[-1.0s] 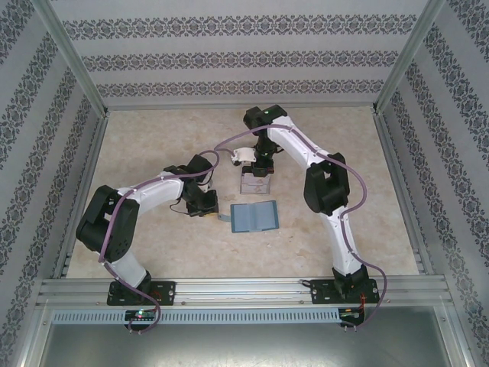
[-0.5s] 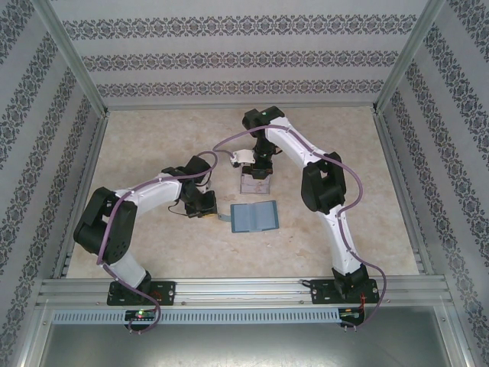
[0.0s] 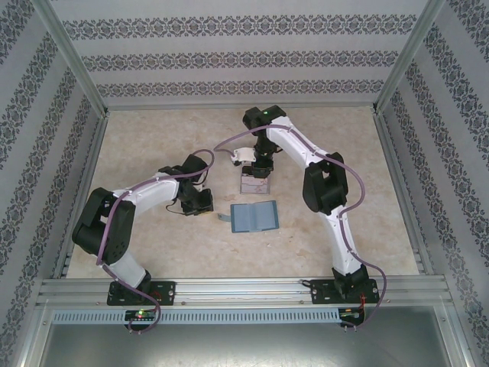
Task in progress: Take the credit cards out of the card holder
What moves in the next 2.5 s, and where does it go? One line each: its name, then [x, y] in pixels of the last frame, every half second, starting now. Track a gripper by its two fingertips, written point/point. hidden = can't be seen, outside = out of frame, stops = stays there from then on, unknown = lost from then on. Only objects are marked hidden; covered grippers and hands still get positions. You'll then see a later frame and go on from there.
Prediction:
robot's left gripper: [209, 211]/[211, 210] [187, 198]/[212, 195] [164, 181]/[191, 181] [138, 176]/[165, 175] [140, 173]/[167, 171] [149, 171]/[175, 172]
robot's right gripper: [256, 178]/[256, 174] [266, 188]/[268, 165] [277, 190]/[290, 168] [302, 177]/[328, 169] [317, 168]/[343, 167] [316, 164]/[342, 163]

